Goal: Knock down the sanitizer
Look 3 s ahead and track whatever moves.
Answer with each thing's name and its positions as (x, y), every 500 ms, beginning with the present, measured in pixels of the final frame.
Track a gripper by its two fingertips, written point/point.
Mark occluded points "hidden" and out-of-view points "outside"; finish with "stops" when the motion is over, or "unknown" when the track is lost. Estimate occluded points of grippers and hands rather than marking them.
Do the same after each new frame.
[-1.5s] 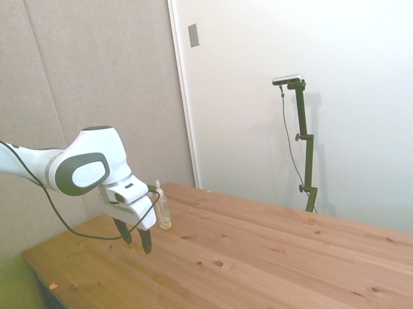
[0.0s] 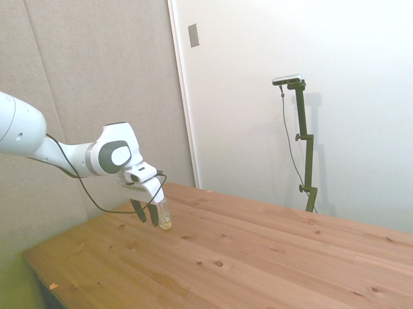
clear sanitizer bottle: (163, 209) (163, 209) (165, 208) (168, 207) (178, 205) (182, 207) (182, 207)
gripper: (156, 222)/(144, 218) (155, 221)/(149, 219) (155, 219)/(154, 218) (164, 211)/(164, 211) (176, 202)/(176, 202) (185, 197)/(185, 197) (184, 198)/(184, 198)

